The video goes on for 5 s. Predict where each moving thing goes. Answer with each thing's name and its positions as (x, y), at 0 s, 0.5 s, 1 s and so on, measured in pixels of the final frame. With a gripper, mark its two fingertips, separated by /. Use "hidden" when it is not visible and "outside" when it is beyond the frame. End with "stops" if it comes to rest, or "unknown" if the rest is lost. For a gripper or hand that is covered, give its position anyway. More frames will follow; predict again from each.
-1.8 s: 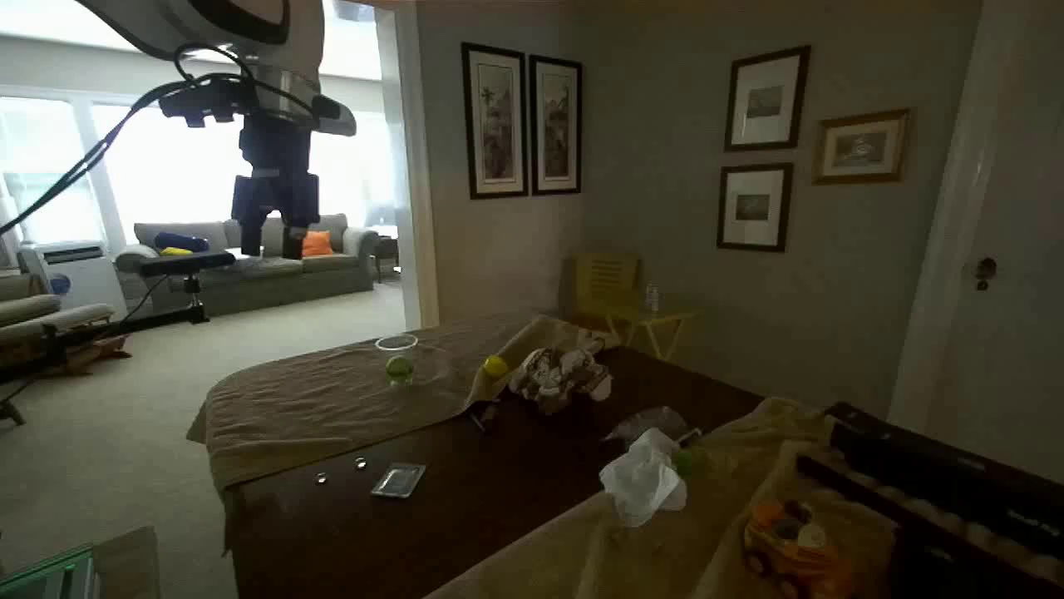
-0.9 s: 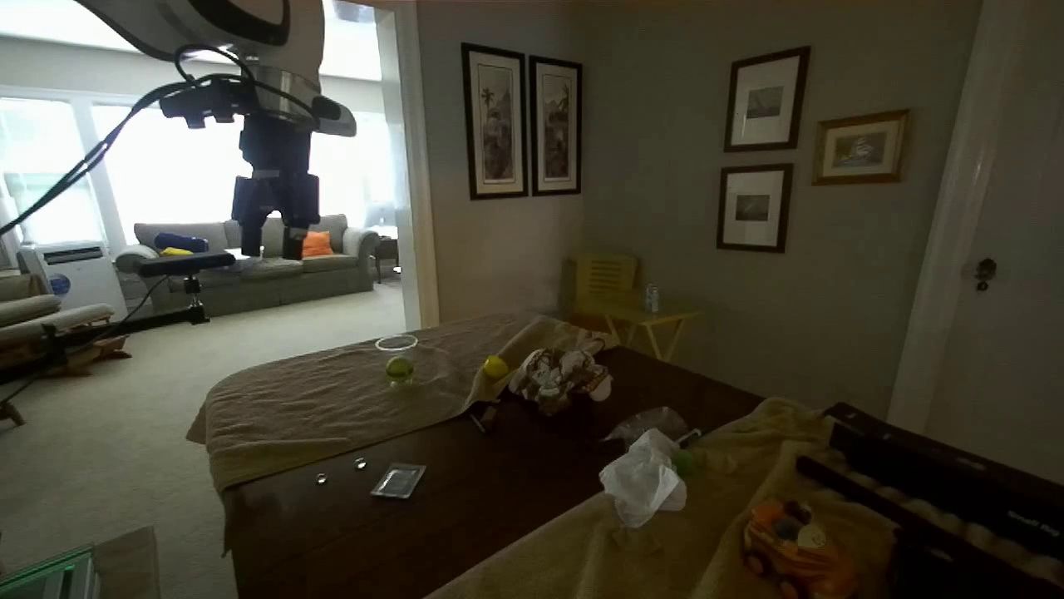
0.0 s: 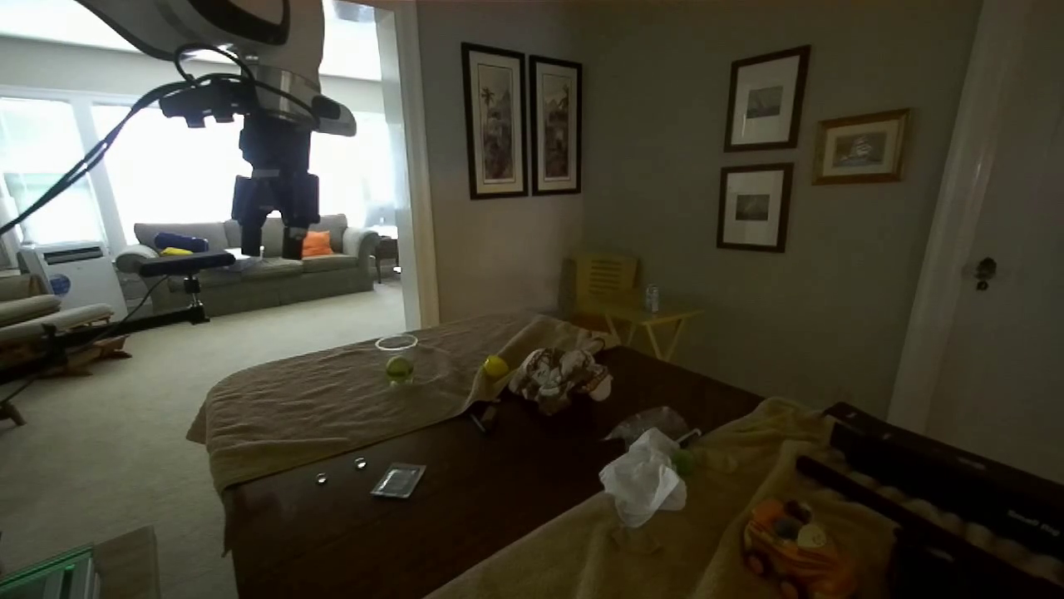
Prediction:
gripper: (295, 259)/(257, 257) (295, 259)/(257, 257) (295, 259)/(257, 257) (310, 260)/(271, 255) (339, 275)/(296, 259) (361, 315)/(314, 282) (380, 332)/(339, 290) (390, 332)/(348, 292) (477, 336)/(415, 299) (569, 322)/(492, 297) (634, 292)/(563, 277)

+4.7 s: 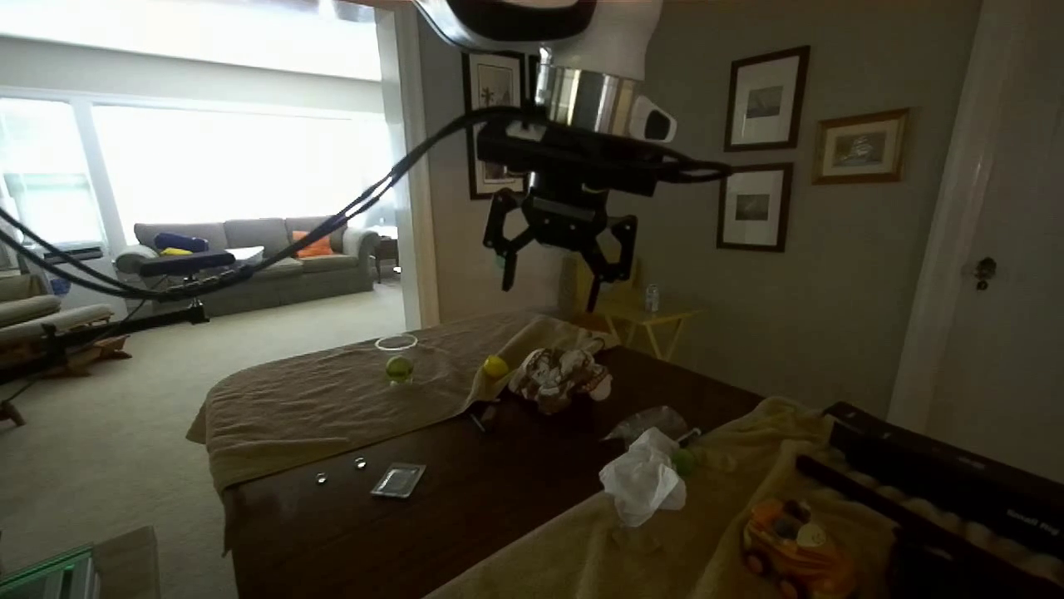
gripper: (589, 312)/(512, 293) (648, 284)/(581, 269) (655, 263)/(597, 247) (657, 263)/(600, 247) (725, 276)/(654, 262) (1016, 354)/(857, 330) (1020, 359)/(871, 341) (988, 360)/(850, 335) (890, 326)/(792, 304) (822, 311)/(746, 294) (767, 302)/(702, 289)

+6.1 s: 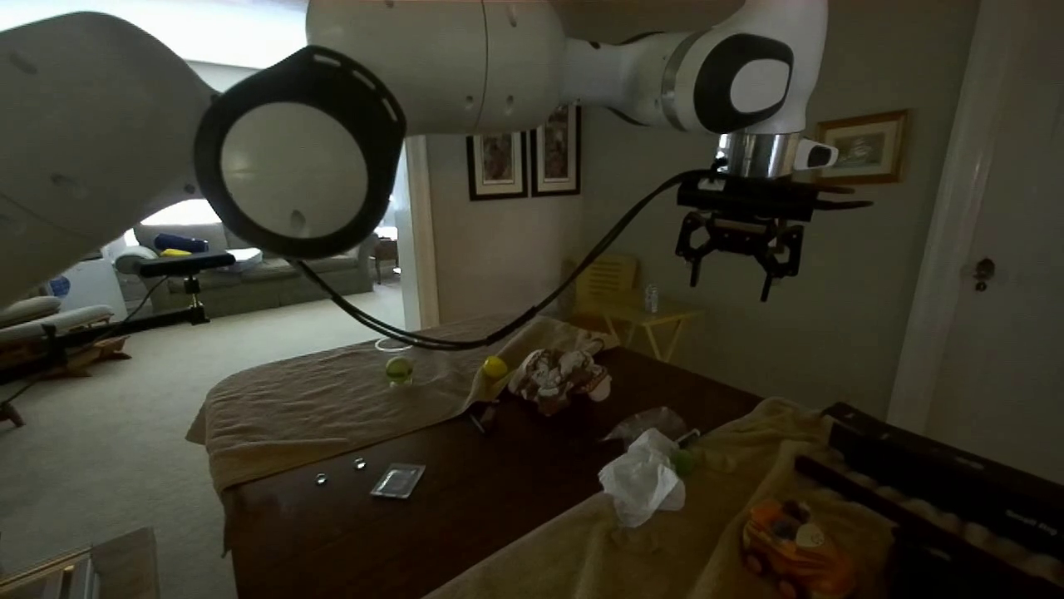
gripper: (764, 300)/(699, 287) (769, 310)/(703, 297) (699, 310)/(644, 300) (637, 306)/(590, 298) (612, 310)/(567, 302) (610, 313)/(567, 302) (585, 327)/(553, 311) (567, 351)/(538, 334) stops

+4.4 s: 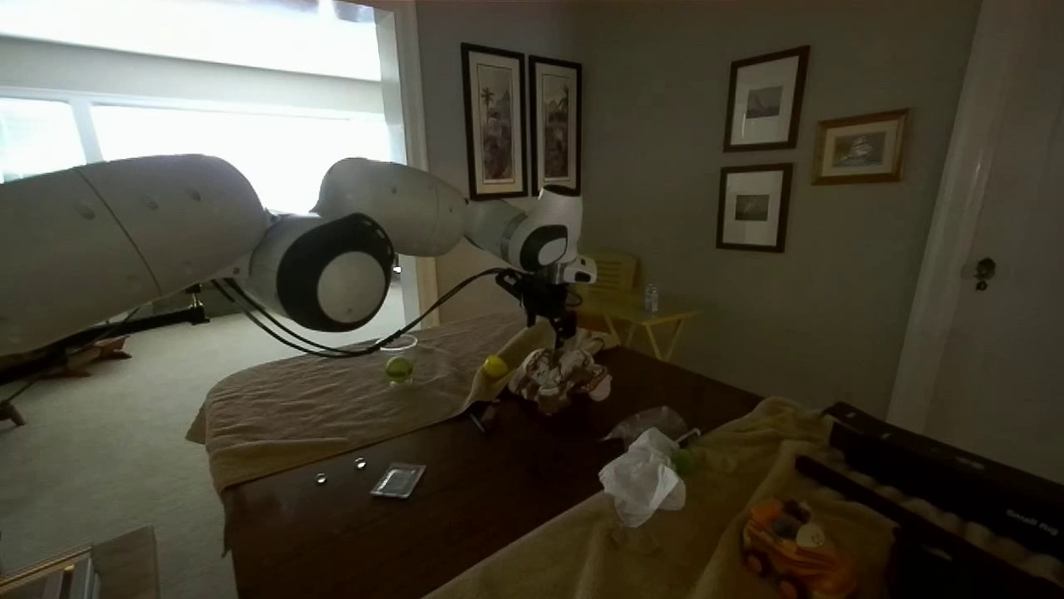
brown and white patterned towel: (560, 376) (560, 376) (560, 376) (559, 376) (560, 376) (590, 365) (618, 359) (580, 355) (572, 342) (566, 327) (564, 313)
gripper: (559, 348)/(533, 329) (566, 344)/(539, 326) (560, 356)/(534, 338) (552, 364)/(539, 354) (549, 358)/(547, 357) (602, 318)/(601, 317) (629, 306)/(628, 305) (567, 308)/(566, 307) (569, 289)/(567, 288) (554, 268)/(552, 267) (549, 243)/(547, 243)

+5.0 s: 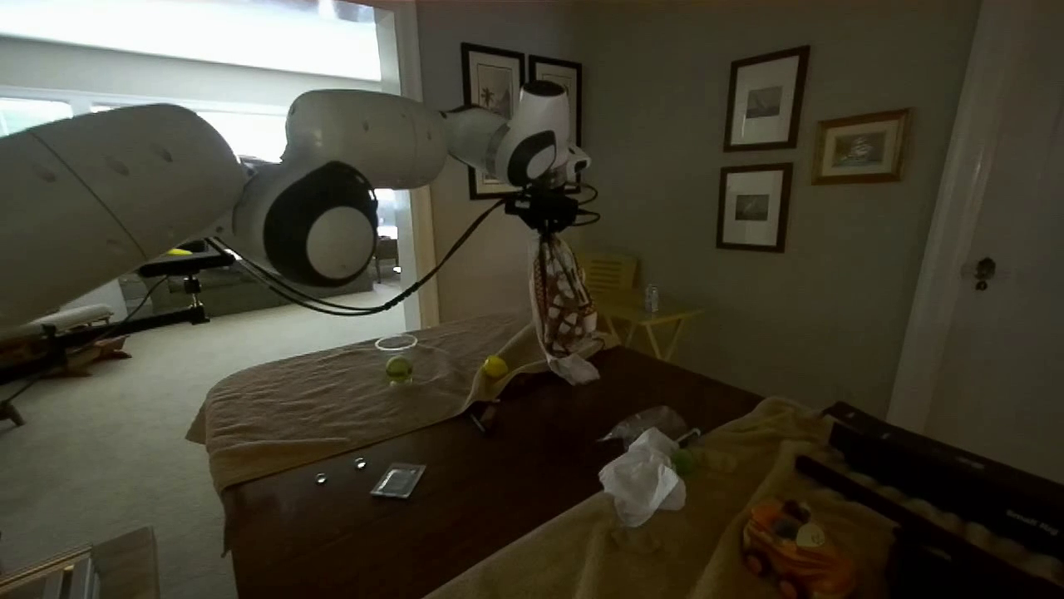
brown and white patterned towel: (564, 313) (537, 307) (528, 301) (541, 297) (538, 300) (530, 305) (526, 305) (523, 307) (539, 293) (523, 265) (489, 260)
gripper: (549, 243)/(547, 243) (540, 198)/(538, 198) (530, 185)/(528, 185) (541, 188)/(539, 188) (535, 190)/(533, 191) (509, 203)/(508, 204) (507, 203)/(506, 204) (505, 204)/(503, 205) (532, 183)/(530, 183) (509, 155)/(507, 156) (488, 146)/(487, 147)

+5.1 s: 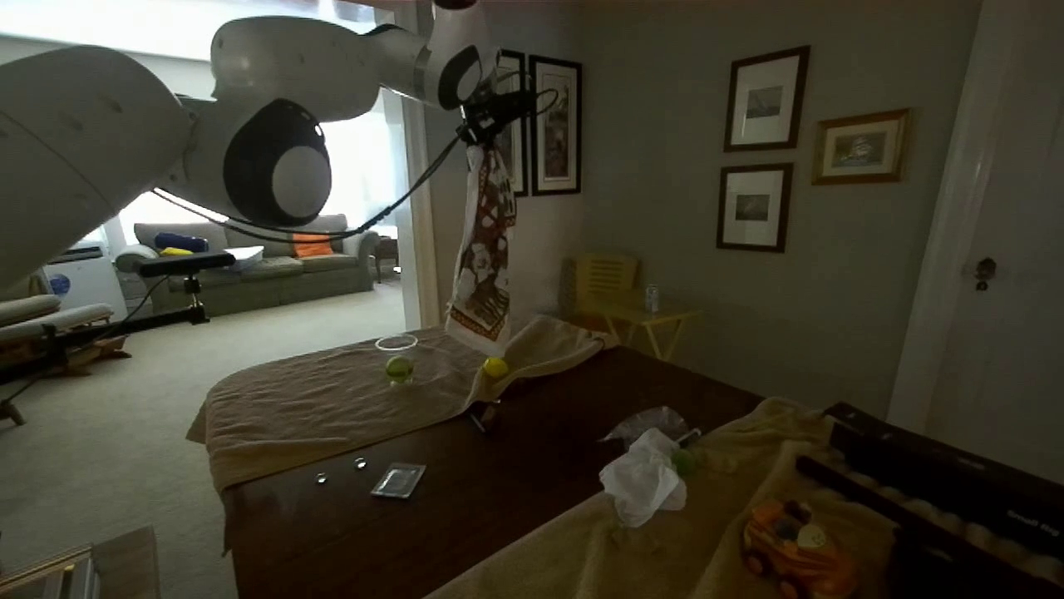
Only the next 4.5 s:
brown and white patterned towel: (484, 260) (517, 288) (536, 299) (554, 310) (574, 321) (586, 346) (595, 371) (583, 385) stops
gripper: (491, 149)/(490, 150) (514, 200)/(512, 201) (546, 212)/(544, 213) (578, 225)/(575, 225) (603, 246)/(601, 246) (613, 289)/(611, 289) (628, 333)/(626, 332) (630, 376)/(628, 375) (629, 424)/(628, 422) (634, 432)/(626, 423)

